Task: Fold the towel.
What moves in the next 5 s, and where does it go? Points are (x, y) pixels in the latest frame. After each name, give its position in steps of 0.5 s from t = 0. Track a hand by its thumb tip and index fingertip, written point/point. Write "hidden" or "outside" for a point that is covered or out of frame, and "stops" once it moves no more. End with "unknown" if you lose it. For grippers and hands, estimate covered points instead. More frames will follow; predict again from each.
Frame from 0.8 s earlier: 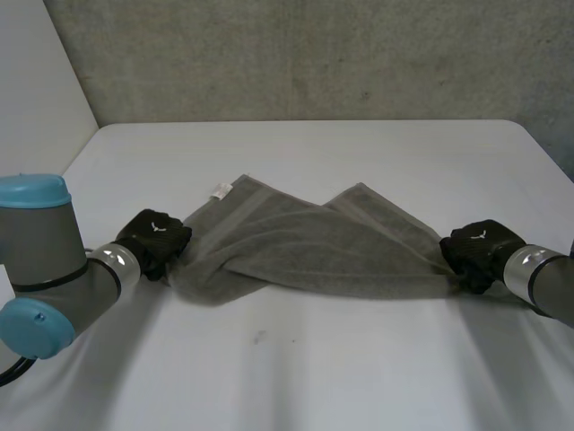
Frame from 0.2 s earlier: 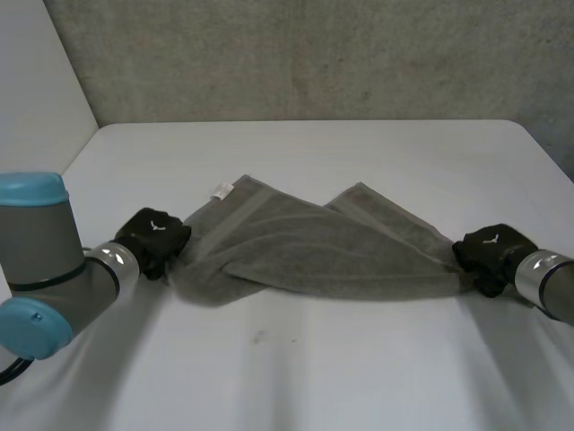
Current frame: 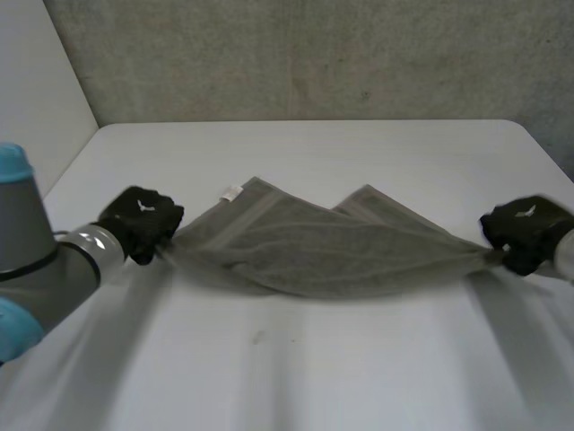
gray towel: (321, 248) (354, 244) (314, 216) (303, 221) (295, 224) (283, 209) (322, 253) (309, 106) (300, 190) (314, 251) (316, 243)
left black-gloved robot hand: (156, 254)/(170, 239) (136, 203)/(150, 186) (151, 201)/(158, 185) (154, 205)/(162, 189) (156, 209)/(166, 194) (132, 167)/(143, 147) (160, 203)/(173, 184) (109, 58)/(122, 40) (149, 212)/(159, 195) (157, 244)/(170, 228) (187, 206)/(200, 182)
right black-gloved robot hand: (506, 264)/(491, 243) (547, 170)/(529, 145) (454, 150)/(443, 125) (418, 216)/(407, 185) (392, 253)/(383, 233) (478, 177)/(465, 157) (485, 192)/(462, 168) (516, 56)/(503, 35) (461, 218)/(441, 193) (476, 259)/(446, 233) (446, 216)/(426, 182)

